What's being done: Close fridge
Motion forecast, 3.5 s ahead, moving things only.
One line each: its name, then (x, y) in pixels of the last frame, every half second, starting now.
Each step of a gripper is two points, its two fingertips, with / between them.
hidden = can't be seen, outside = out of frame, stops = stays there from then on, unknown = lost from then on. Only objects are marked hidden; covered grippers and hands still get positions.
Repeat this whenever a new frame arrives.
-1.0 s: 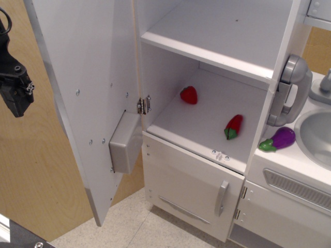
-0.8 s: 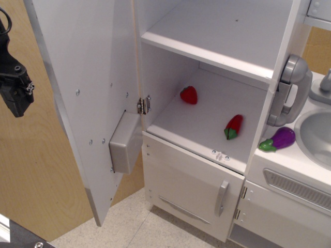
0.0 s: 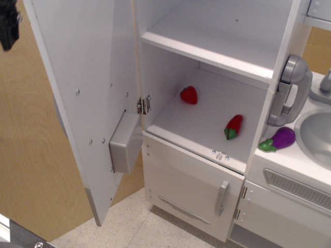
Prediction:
white fridge door: (96, 85) (101, 87) (128, 96) (174, 89) (201, 83) (205, 78) (207, 76) (207, 76)
black robot gripper: (5, 50)/(10, 48) (11, 44)/(25, 43) (63, 59)/(101, 66) (107, 44)/(144, 49) (129, 36)/(164, 40) (131, 31)/(166, 35) (130, 28)/(166, 31) (128, 35)/(163, 38)

